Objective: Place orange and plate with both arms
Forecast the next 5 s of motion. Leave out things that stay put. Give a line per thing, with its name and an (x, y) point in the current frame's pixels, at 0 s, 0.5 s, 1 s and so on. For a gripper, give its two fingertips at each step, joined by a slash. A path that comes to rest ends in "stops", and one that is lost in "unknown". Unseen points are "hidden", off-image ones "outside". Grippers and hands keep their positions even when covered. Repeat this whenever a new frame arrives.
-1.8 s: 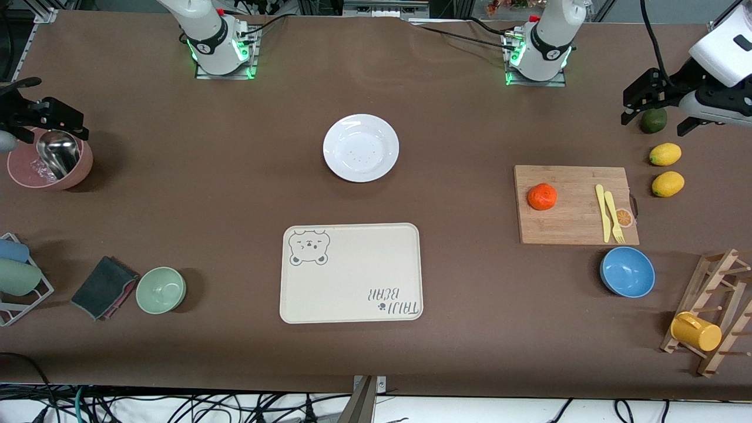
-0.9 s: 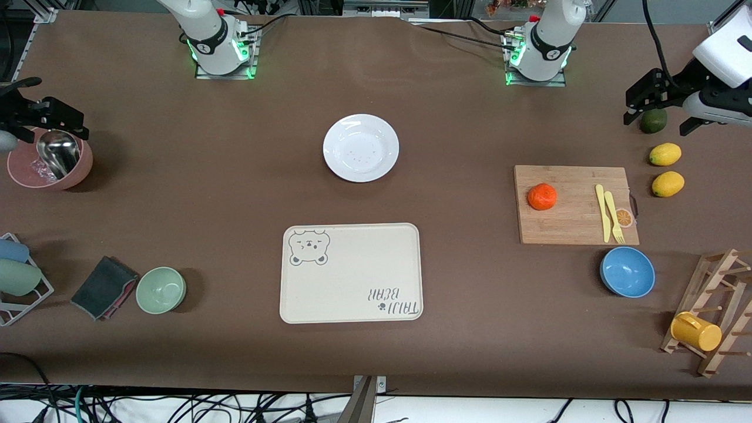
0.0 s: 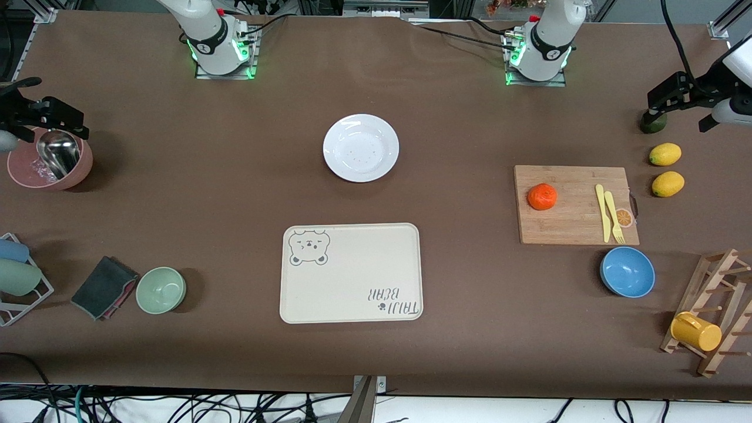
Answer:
robot's left gripper: (648, 119)/(698, 126) (646, 119)/(697, 126) (642, 119)/(693, 126) (641, 118)/(692, 126) (642, 118)/(692, 126) (642, 118)/(692, 126) (641, 117)/(691, 124) (639, 115)/(689, 123) (638, 117)/(686, 124) (617, 142)/(660, 148) (585, 164)/(622, 168)

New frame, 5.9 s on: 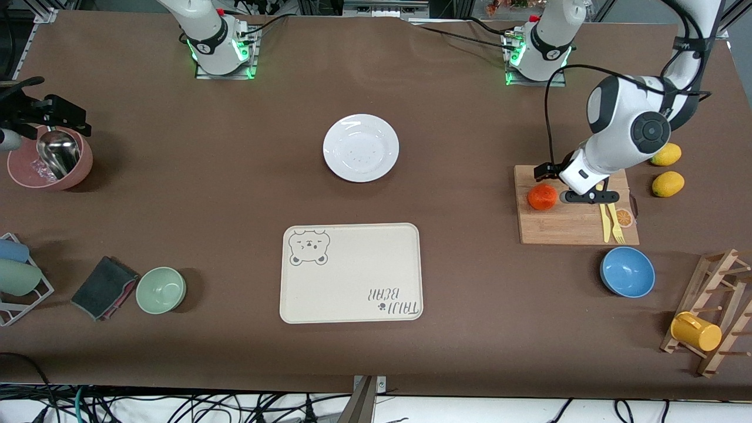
orange: (542, 196) (542, 196) (542, 196) (536, 195) (500, 186) (449, 168) (400, 142) hidden hidden hidden hidden
robot's left gripper: (539, 177)/(570, 178) (533, 190)/(563, 189) (530, 195)/(558, 195) (531, 195)/(553, 195) (503, 188)/(526, 190) (438, 165)/(462, 165) (385, 138)/(409, 137) (350, 116)/(373, 114) (344, 126)/(366, 123) (349, 140)/(370, 137) (345, 144)/(374, 139)

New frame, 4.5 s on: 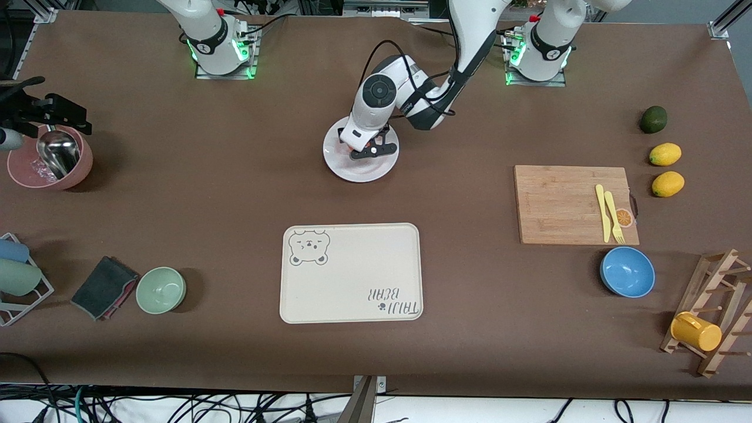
robot's left gripper: (349, 140)/(370, 137) (345, 144)/(374, 139) (389, 158)/(422, 150) (476, 157)/(514, 154) (580, 140)/(623, 145) (629, 122)/(676, 129) (632, 123)/(677, 129) (634, 119)/(679, 120) (646, 115)/(692, 115) (643, 117)/(690, 118) (634, 123)/(681, 127)
robot's right gripper: (39, 133)/(88, 130) (40, 133)/(89, 130) (51, 131)/(100, 126) (65, 138)/(111, 133) (166, 160)/(199, 151) (256, 171)/(280, 165) (299, 169)/(317, 160) (324, 174)/(338, 163) (331, 172)/(343, 160) (338, 165)/(343, 159) (341, 162)/(341, 161)

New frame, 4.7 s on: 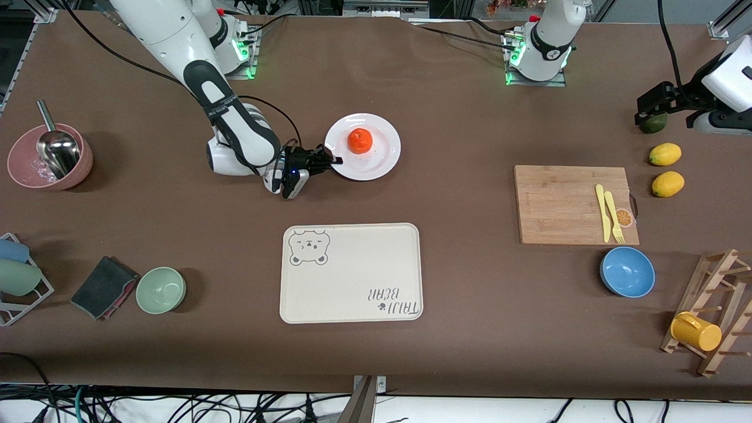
orange: (360, 141) (367, 149) (359, 187) (359, 225) (368, 242) (374, 254) stops
white plate: (362, 147) (361, 153) (353, 191) (351, 227) (361, 245) (367, 256) stops
robot's right gripper: (340, 162)/(342, 160) (339, 166)/(340, 165) (327, 196)/(327, 196) (322, 239)/(322, 239) (333, 261)/(333, 260) (329, 267)/(334, 263) (302, 273)/(325, 262) (263, 263)/(293, 249) (172, 239)/(211, 225) (96, 160)/(142, 158) (74, 141)/(120, 141)

